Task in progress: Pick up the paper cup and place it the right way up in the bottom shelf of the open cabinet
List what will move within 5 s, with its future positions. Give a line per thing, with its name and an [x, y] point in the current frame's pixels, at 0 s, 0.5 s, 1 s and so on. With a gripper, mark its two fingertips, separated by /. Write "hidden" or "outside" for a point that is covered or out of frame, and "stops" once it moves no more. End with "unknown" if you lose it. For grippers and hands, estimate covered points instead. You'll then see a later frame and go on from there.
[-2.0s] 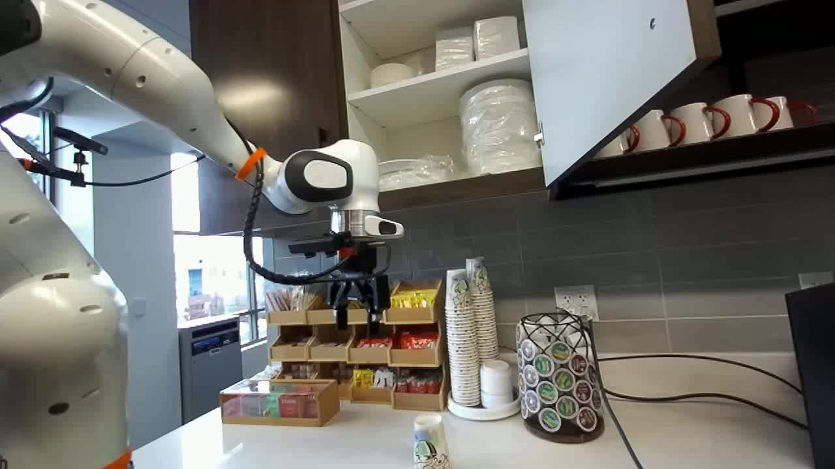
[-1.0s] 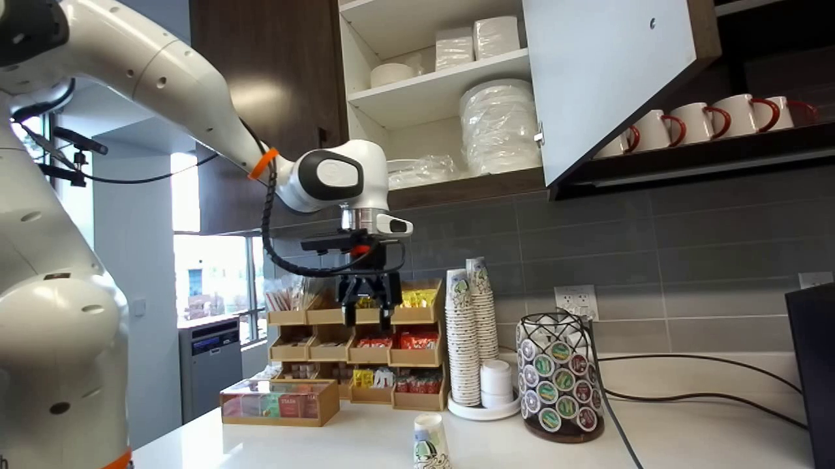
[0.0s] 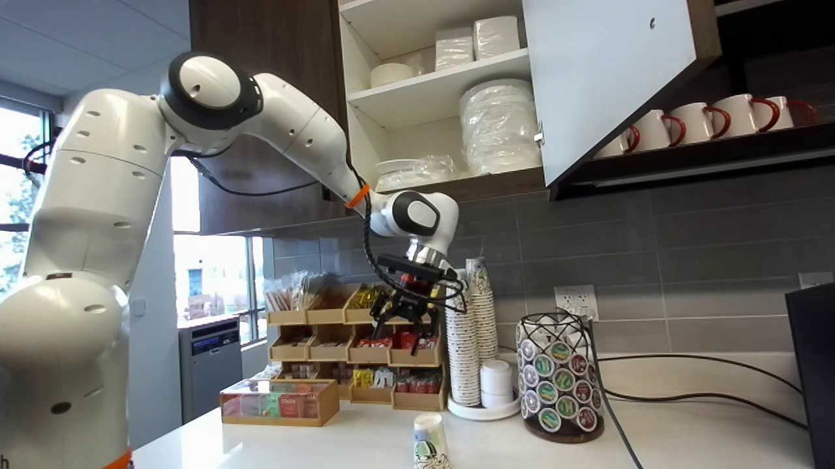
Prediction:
gripper: [413, 355]/[377, 342] [413, 362]/[377, 348] [413, 361]/[378, 347] [414, 386]/[381, 374] [422, 407]/[389, 397] [425, 409]/[392, 398] [431, 419]/[398, 407] [445, 423]/[410, 413] [448, 426]/[413, 417] [448, 436]/[413, 426] [445, 438]/[420, 431]

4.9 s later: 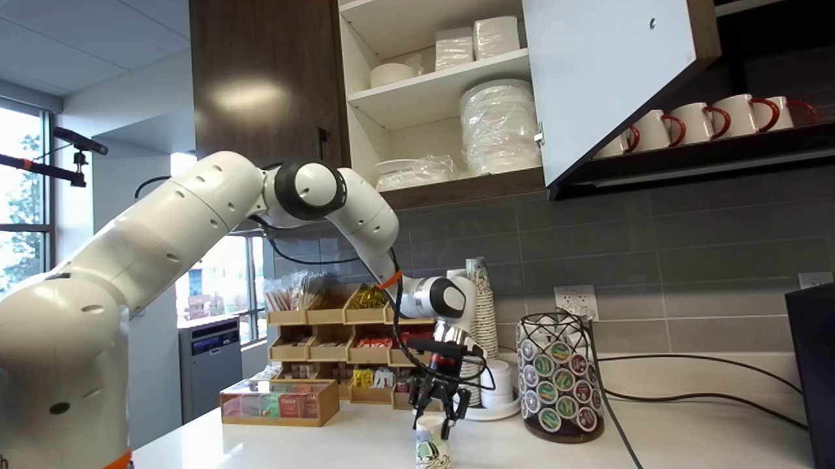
patterned paper cup: [433, 446] [436, 442] [436, 431] [434, 421] [432, 418] [429, 423] [410, 434] [387, 439] [380, 440] [392, 438] [407, 435]
gripper: [446, 438]/[418, 430] [448, 439]/[424, 431] [453, 426]/[427, 416] [445, 419]/[422, 406] [443, 423]/[420, 409] [451, 428]/[419, 409] [456, 425]/[422, 407] [449, 412]/[418, 397] [425, 408]/[398, 399] [423, 406]/[396, 398] [402, 401]/[379, 398]

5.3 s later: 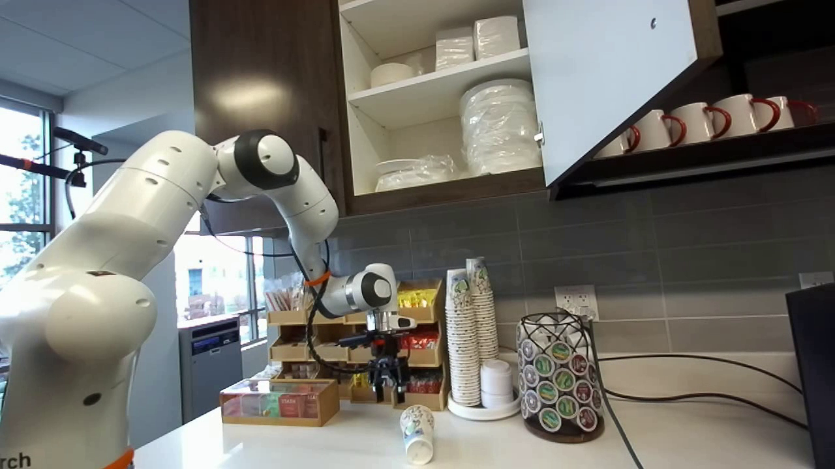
patterned paper cup: [417, 434] [426, 433] [418, 434] [407, 436] [406, 440] [420, 424] [435, 403] [435, 369] [429, 348] [417, 307] [432, 281]
gripper: [401, 402]/[381, 402] [411, 403]/[395, 402] [423, 403]/[411, 402] [427, 412]/[419, 410] [425, 421]/[422, 421] [438, 418]/[438, 418] [458, 382]/[458, 381] [452, 347]/[452, 347] [445, 322]/[444, 322] [429, 284]/[428, 284] [443, 258]/[442, 258]

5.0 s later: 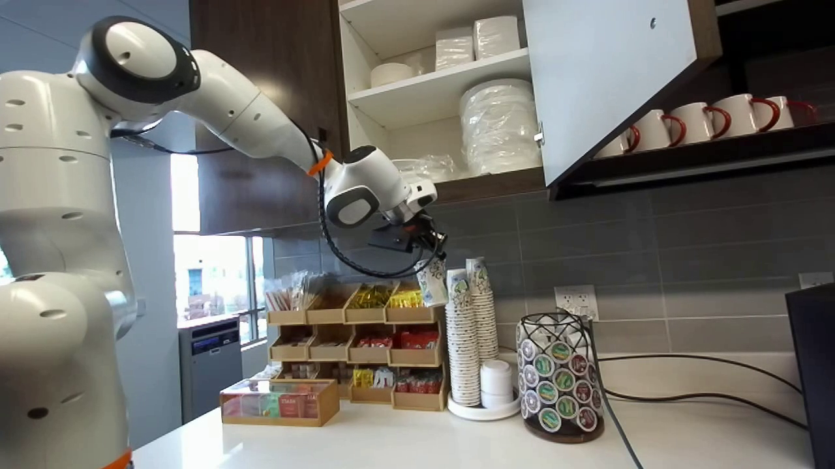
patterned paper cup: [432, 281] [433, 274] [427, 263] [433, 238] [434, 207] [426, 185] [421, 168] [419, 159] [433, 159] [442, 160] [446, 160]
gripper: [443, 258]/[442, 258] [447, 249]/[446, 249] [441, 238]/[440, 238] [447, 212]/[446, 212] [445, 182]/[444, 181] [439, 160]/[438, 160] [429, 139]/[428, 139] [432, 133]/[431, 133] [446, 134]/[445, 134] [455, 138]/[455, 137] [463, 141]/[456, 140]

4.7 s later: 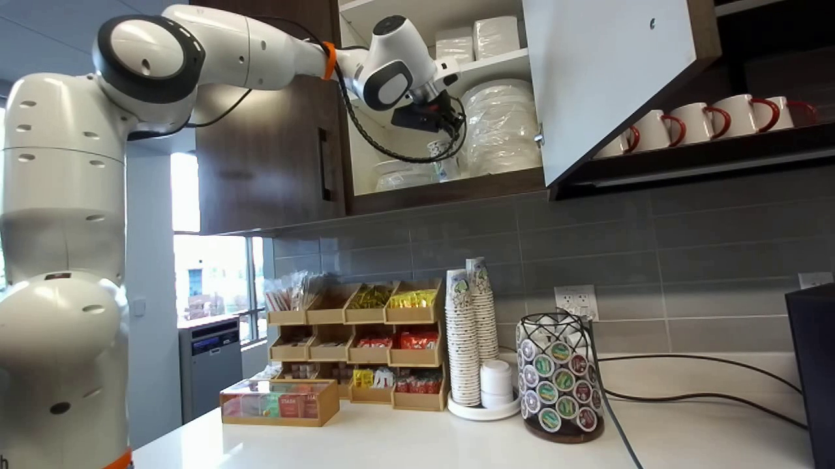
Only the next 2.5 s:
gripper: [457, 139]/[456, 139] [466, 140]/[455, 138] [474, 125]/[448, 124] [467, 117]/[438, 118] [456, 116]/[425, 118] [452, 116]/[420, 119]

